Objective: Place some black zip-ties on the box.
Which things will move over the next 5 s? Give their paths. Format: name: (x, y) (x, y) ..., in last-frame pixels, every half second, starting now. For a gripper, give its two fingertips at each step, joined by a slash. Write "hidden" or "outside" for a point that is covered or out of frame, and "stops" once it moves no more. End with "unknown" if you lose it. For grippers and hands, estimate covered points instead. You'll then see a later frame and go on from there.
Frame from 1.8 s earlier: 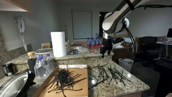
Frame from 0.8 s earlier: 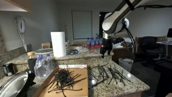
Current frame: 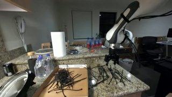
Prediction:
gripper: (114, 64)/(107, 66) (114, 68)/(106, 68) (115, 72)/(107, 72) (111, 72)/(105, 72) (110, 73)/(107, 74) (109, 74)/(109, 74) (108, 68)/(107, 68) (107, 66)/(106, 66) (104, 60)/(103, 61) (100, 55)/(100, 55) (102, 57)/(100, 58)

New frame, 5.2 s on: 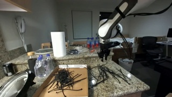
gripper: (106, 60)/(102, 61) (114, 65)/(107, 67) (116, 68)/(108, 70) (112, 71)/(104, 71) (110, 71)/(102, 72) (108, 75)/(104, 75) (110, 72)/(108, 73) (112, 70)/(106, 73) (113, 71)/(106, 74) (113, 72)/(108, 75) (111, 74)/(110, 74)

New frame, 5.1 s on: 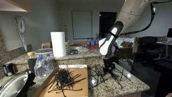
bundle of black zip-ties: (112, 75) (110, 73) (108, 71) (107, 70) (107, 71) (106, 72) (106, 73) stops
single black zip-tie: (101, 72) (101, 72) (101, 72) (101, 72) (101, 72) (101, 72) (101, 72) (102, 72) (102, 73) (103, 73) (104, 73)
gripper: (111, 74)/(110, 74) (110, 73)/(110, 73) (105, 67)/(105, 67) (104, 64)/(104, 64) (106, 64)/(104, 65) (109, 64)/(104, 67) (111, 68)/(103, 71) (110, 72)/(102, 74) (109, 72)/(102, 74) (109, 71)/(101, 73) (106, 72)/(102, 73)

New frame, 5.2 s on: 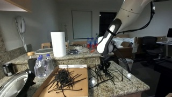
bundle of black zip-ties: (107, 74) (106, 73) (105, 72) stops
single black zip-tie: (105, 73) (104, 70) (103, 68) (101, 64) (93, 59) (80, 61) (68, 66) (68, 69) stops
gripper: (106, 72)/(104, 73) (105, 72)/(104, 72) (104, 70)/(103, 70) (102, 61)/(102, 62) (94, 56)/(94, 56) (80, 58)/(79, 58) (70, 61)/(66, 62) (73, 58)/(65, 60) (89, 60)/(80, 62) (102, 63)/(93, 63) (103, 62)/(94, 63)

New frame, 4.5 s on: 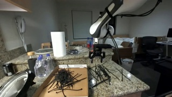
bundle of black zip-ties: (103, 72) (103, 72) (103, 72) (103, 72) (103, 72) (103, 72) (102, 72) (102, 72) (105, 68) (103, 60) (96, 53)
gripper: (101, 63)/(92, 63) (103, 62)/(94, 62) (106, 64)/(98, 65) (107, 69)/(99, 70) (108, 70)/(100, 71) (105, 71)/(100, 71) (102, 71)/(101, 71) (102, 71)/(101, 71) (103, 67)/(103, 67) (103, 58)/(102, 58) (98, 47)/(97, 48)

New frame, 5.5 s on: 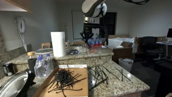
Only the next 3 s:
bundle of black zip-ties: (88, 46) (76, 52) (70, 64) (68, 71) (67, 75) stops
gripper: (87, 43)/(86, 43) (73, 49)/(72, 49) (67, 62)/(66, 62) (69, 70)/(67, 71) (72, 68)/(66, 69) (85, 60)/(76, 62) (105, 61)/(96, 63)

